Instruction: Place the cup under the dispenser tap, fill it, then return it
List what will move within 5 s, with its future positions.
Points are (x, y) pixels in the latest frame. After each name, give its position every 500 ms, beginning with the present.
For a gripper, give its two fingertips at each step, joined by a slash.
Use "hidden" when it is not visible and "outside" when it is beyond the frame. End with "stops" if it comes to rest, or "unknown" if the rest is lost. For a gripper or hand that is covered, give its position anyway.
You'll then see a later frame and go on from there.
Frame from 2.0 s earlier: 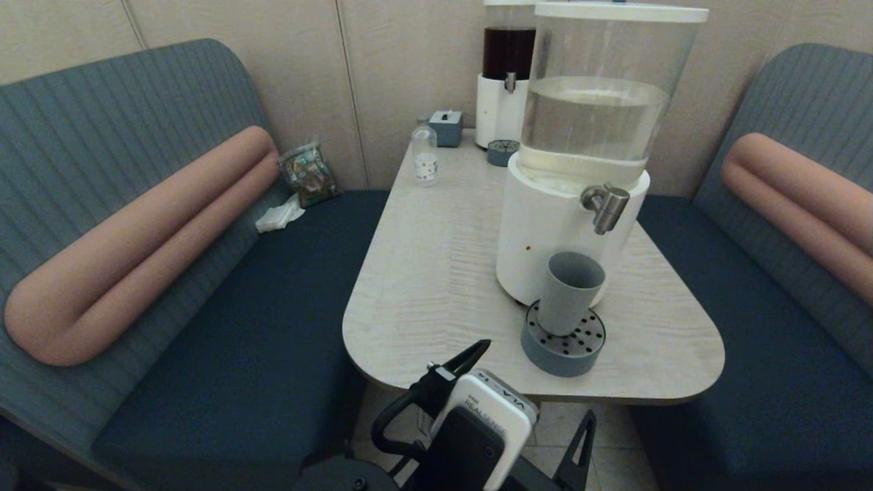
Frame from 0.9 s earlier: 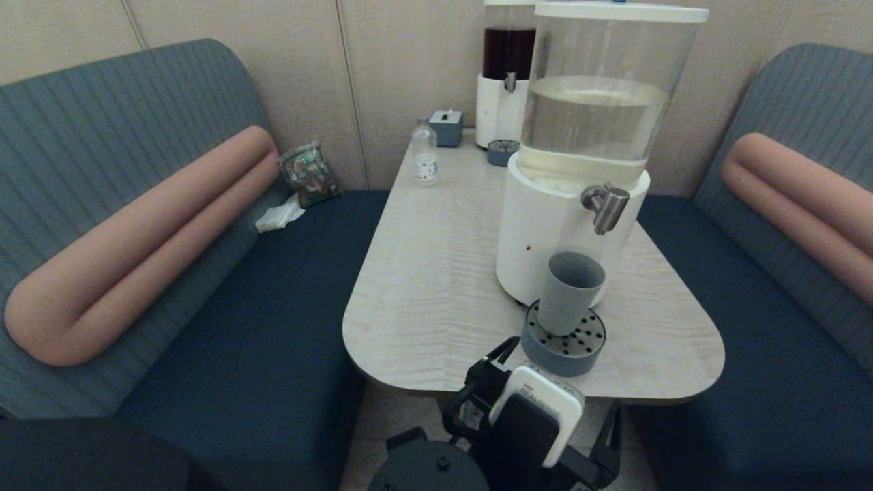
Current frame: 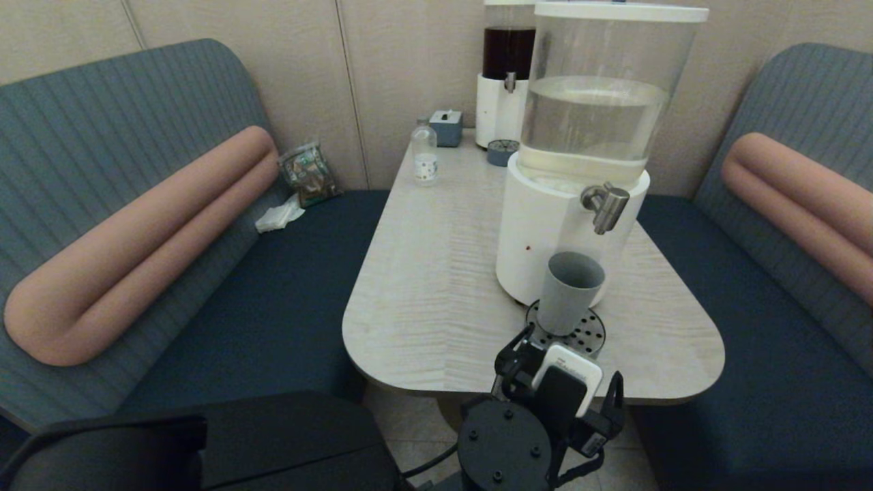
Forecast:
black robot gripper: (532, 323)/(618, 374) (535, 311)/(615, 362) (533, 303)/(611, 349) (528, 300)/(609, 341) (530, 298)/(611, 337) (531, 293)/(609, 332) (529, 289)/(607, 327) (530, 287)/(608, 325) (530, 286)/(606, 324) (527, 281)/(602, 316) (529, 279)/(603, 314)

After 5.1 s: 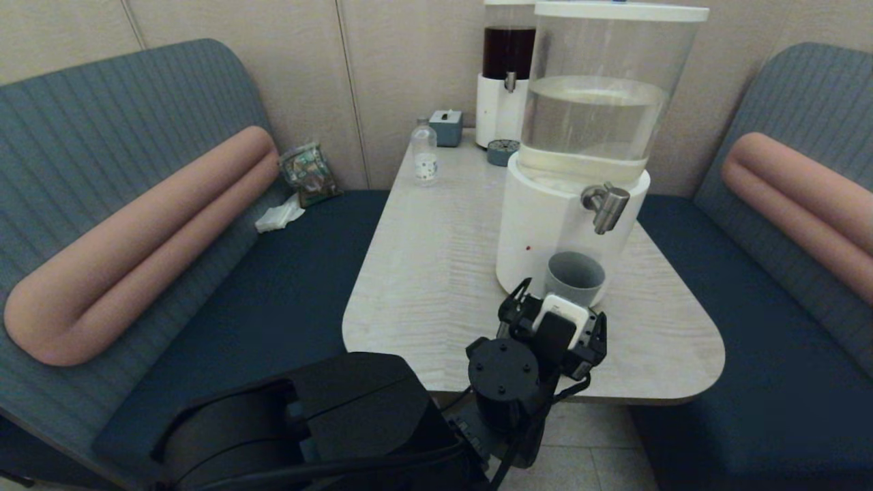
black robot gripper: (529, 278)/(603, 314) (530, 273)/(605, 307) (534, 273)/(602, 303) (544, 281)/(593, 304) (548, 296)/(576, 308) (547, 301)/(570, 312) (540, 305)/(565, 317) (531, 297)/(581, 321) (533, 282)/(602, 310) (532, 274)/(605, 303) (529, 269)/(602, 296)

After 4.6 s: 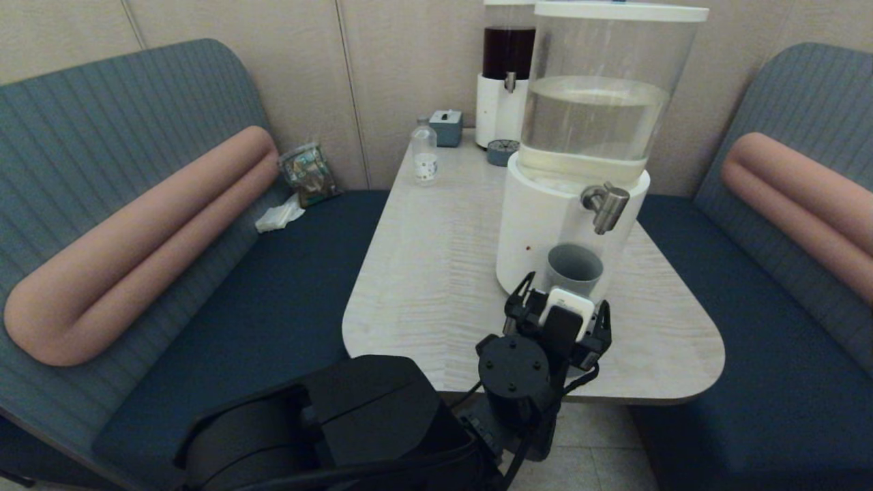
black robot gripper: (532, 273)/(606, 301) (528, 268)/(601, 295) (528, 265)/(599, 292) (528, 262)/(598, 289) (528, 259)/(597, 286) (528, 256)/(596, 282) (527, 255)/(596, 282) (526, 255)/(596, 282) (527, 257)/(595, 282) (530, 258)/(589, 280) (528, 259)/(582, 280)

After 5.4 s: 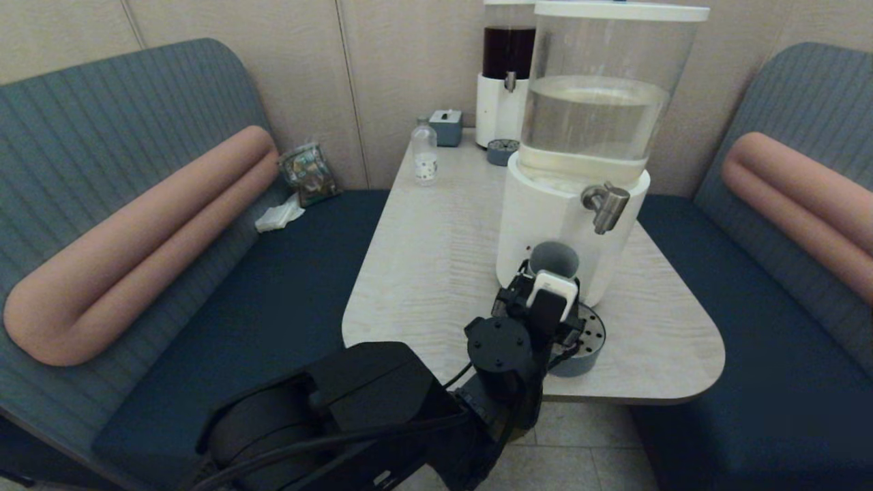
grey plastic cup: (548, 278) (530, 281) (502, 278) (461, 264) (437, 255) (433, 256) (432, 258) (433, 260) (434, 262) (434, 268) (434, 270)
black robot gripper: (527, 261)/(577, 280) (505, 263)/(558, 283) (476, 261)/(531, 280) (434, 251)/(487, 265) (413, 244)/(461, 253) (410, 245)/(456, 252) (409, 247)/(454, 254) (411, 249)/(456, 255) (412, 251)/(457, 256) (409, 250)/(459, 256) (405, 248)/(461, 255)

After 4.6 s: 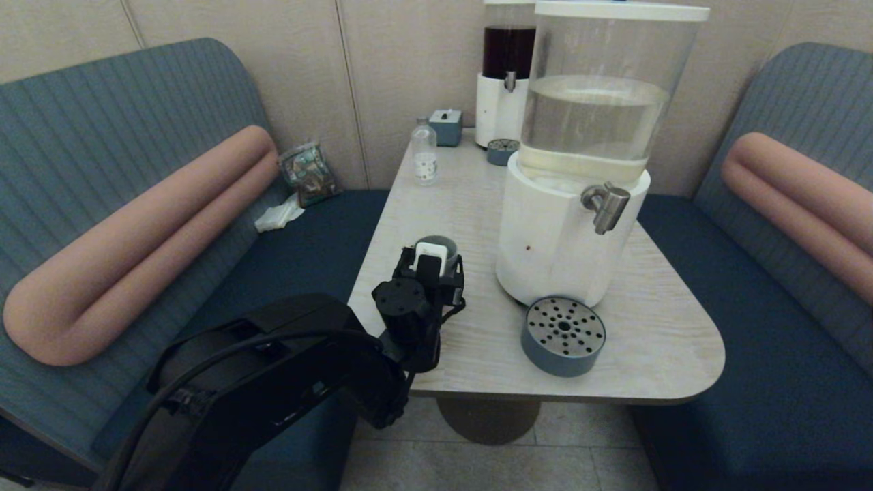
black robot gripper: (408, 250)/(460, 256) (404, 247)/(461, 255) (397, 238)/(460, 248) (387, 210)/(458, 220) (355, 162)/(445, 173) (279, 102)/(393, 108) (207, 49)/(306, 59) outside outside outside outside

